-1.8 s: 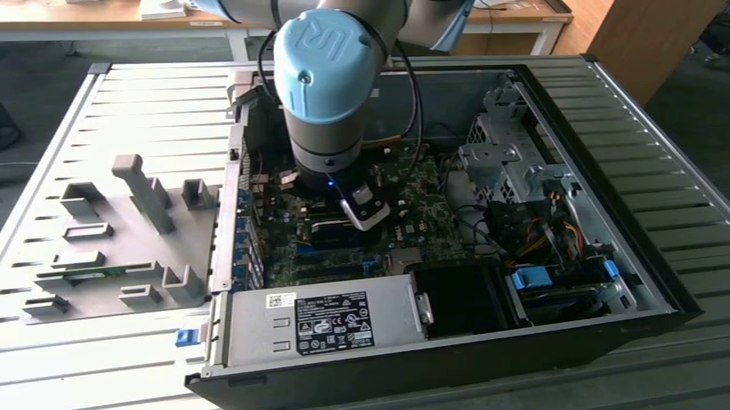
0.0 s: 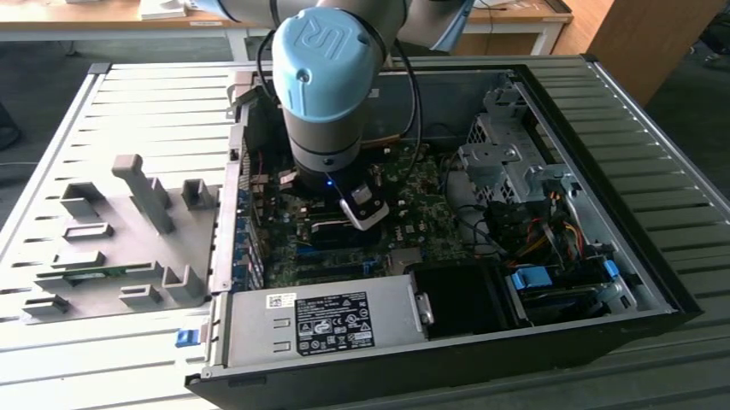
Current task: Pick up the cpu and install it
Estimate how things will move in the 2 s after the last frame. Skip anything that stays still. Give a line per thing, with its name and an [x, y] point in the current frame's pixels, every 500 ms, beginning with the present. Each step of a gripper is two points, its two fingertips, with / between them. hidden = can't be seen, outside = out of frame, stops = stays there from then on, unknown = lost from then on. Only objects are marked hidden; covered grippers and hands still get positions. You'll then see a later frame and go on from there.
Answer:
gripper: [333, 209]/[333, 209] [333, 207]/[333, 207] [333, 203]/[332, 204] [332, 199]/[332, 199] [332, 192]/[332, 192]

